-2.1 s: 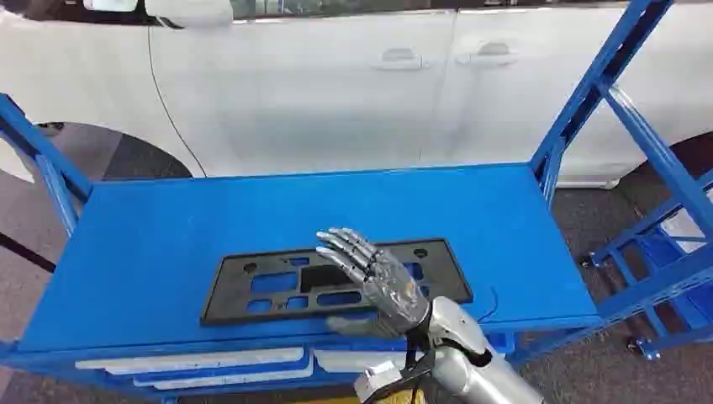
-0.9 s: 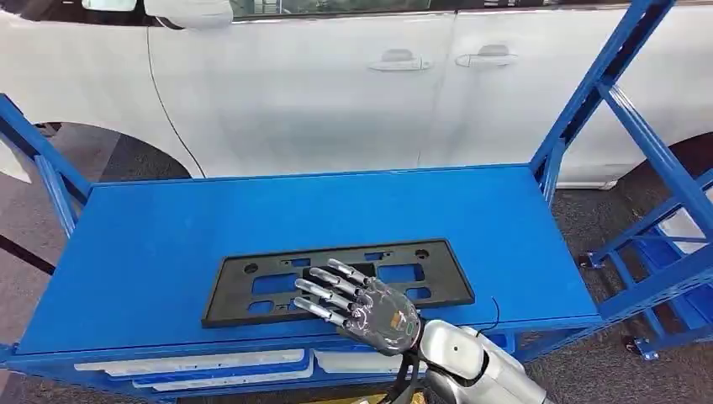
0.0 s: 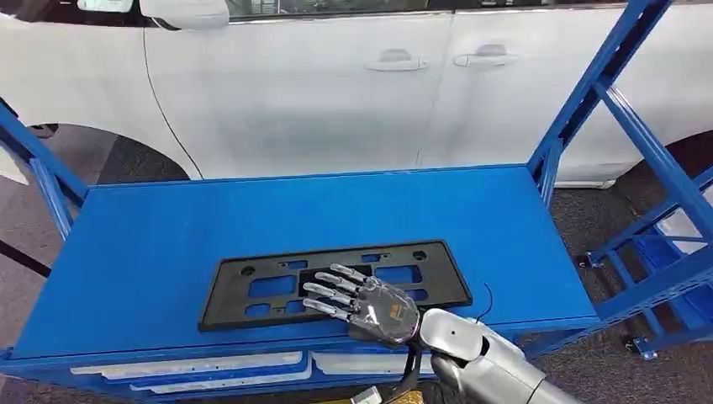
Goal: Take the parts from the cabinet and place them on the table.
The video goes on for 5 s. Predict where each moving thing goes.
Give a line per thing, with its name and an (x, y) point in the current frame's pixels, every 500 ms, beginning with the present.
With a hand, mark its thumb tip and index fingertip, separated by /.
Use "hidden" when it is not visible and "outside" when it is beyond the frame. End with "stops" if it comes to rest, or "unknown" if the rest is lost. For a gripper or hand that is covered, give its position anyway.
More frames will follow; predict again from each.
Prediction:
black license plate holder: (335, 285) (316, 286) (332, 287) (307, 274) (309, 270) (322, 266) (328, 264) (327, 262) (328, 235) (330, 177) (397, 206)
right robot hand: (348, 331)/(303, 302) (352, 331)/(308, 301) (350, 331)/(305, 302) (297, 306)/(261, 282) (299, 297)/(267, 278) (310, 289)/(283, 273) (315, 284)/(289, 271) (313, 283)/(286, 269) (325, 255)/(307, 239) (366, 206)/(367, 182) (437, 252)/(403, 211)

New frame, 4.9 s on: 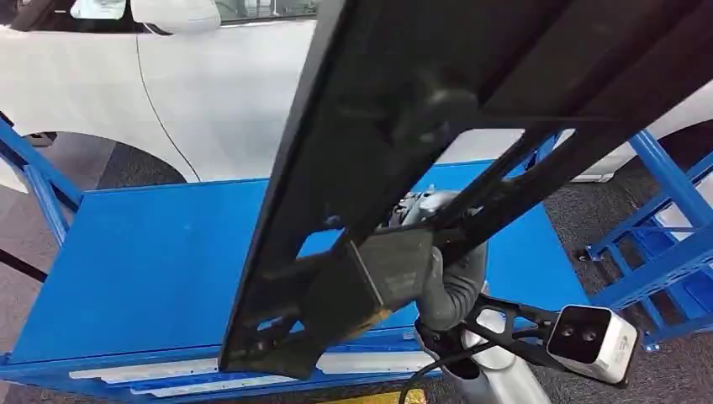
black license plate holder: (396, 204) (405, 211) (409, 211) (407, 223) (410, 225) (399, 216) (388, 202) (383, 198) (411, 206) (429, 181) (429, 178)
right robot hand: (436, 250)/(401, 209) (442, 258)/(409, 223) (446, 259)/(410, 225) (441, 256)/(423, 220) (443, 257)/(423, 221) (435, 244)/(416, 210) (424, 232)/(411, 197) (420, 230)/(409, 192) (447, 256)/(399, 223) (459, 229)/(412, 198) (459, 227)/(412, 195)

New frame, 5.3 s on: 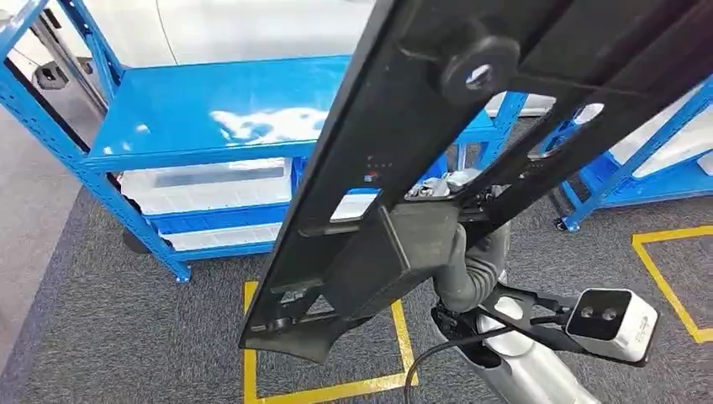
black license plate holder: (429, 176) (423, 212) (447, 238) (477, 265) (493, 261) (494, 242) (482, 231) (464, 224) (459, 217) (450, 221) (451, 228)
right robot hand: (459, 225)/(411, 193) (455, 261)/(420, 233) (474, 287)/(440, 258) (501, 312)/(468, 279) (529, 312)/(495, 272) (538, 298)/(512, 255) (523, 290)/(501, 251) (500, 287)/(468, 251) (496, 282)/(455, 243) (491, 286)/(450, 248) (492, 297)/(459, 253)

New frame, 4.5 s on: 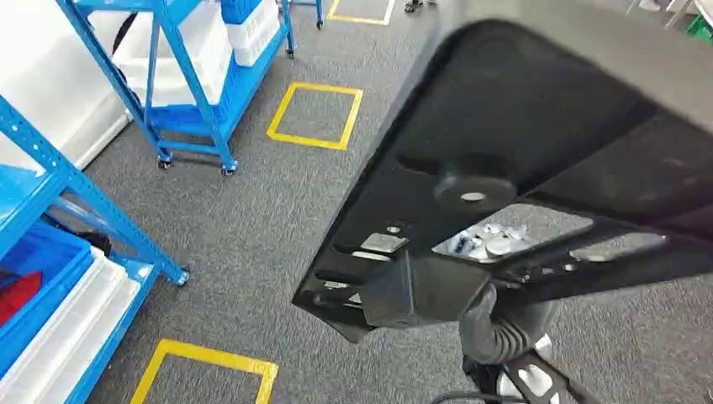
black license plate holder: (450, 221) (451, 228) (462, 232) (467, 230) (471, 225) (460, 230) (447, 233) (445, 225) (439, 223) (432, 220) (427, 213)
right robot hand: (491, 286)/(450, 248) (492, 297)/(459, 253) (500, 305)/(473, 262) (504, 305)/(480, 264) (507, 300)/(486, 261) (496, 301)/(475, 263) (484, 300)/(461, 262) (483, 294)/(461, 256) (475, 292)/(455, 255) (468, 290)/(449, 254) (460, 281)/(443, 245)

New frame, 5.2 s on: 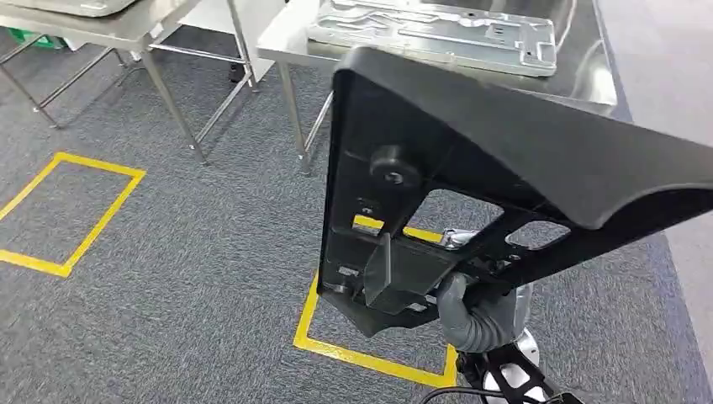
black license plate holder: (427, 209) (422, 206) (420, 206) (415, 208) (421, 206) (422, 206) (409, 210) (409, 208) (410, 206) (417, 203) (436, 201)
right robot hand: (459, 276)/(442, 240) (455, 273)/(437, 238) (451, 271)/(436, 235) (447, 273)/(431, 238) (451, 271)/(437, 237) (454, 272)/(440, 237) (442, 275)/(432, 241) (442, 273)/(432, 239) (441, 271)/(431, 238) (447, 271)/(436, 236) (462, 273)/(447, 236)

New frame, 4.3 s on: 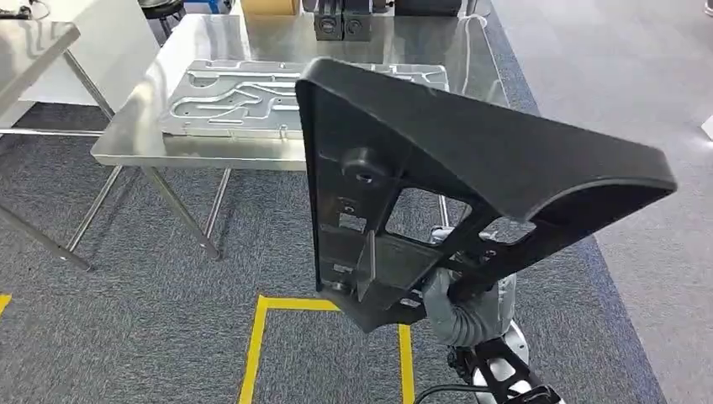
black license plate holder: (410, 204) (429, 202) (447, 200) (477, 188) (540, 120) (414, 113) (363, 178) (354, 203) (340, 210) (361, 213) (351, 215)
right robot hand: (441, 270)/(431, 237) (456, 272)/(443, 236) (471, 275)/(454, 236) (497, 268)/(481, 225) (557, 195)/(564, 147) (412, 132)/(401, 97) (347, 187)/(325, 161) (333, 217)/(310, 189) (317, 240)/(299, 186) (434, 164)/(455, 70) (645, 242)/(711, 199)

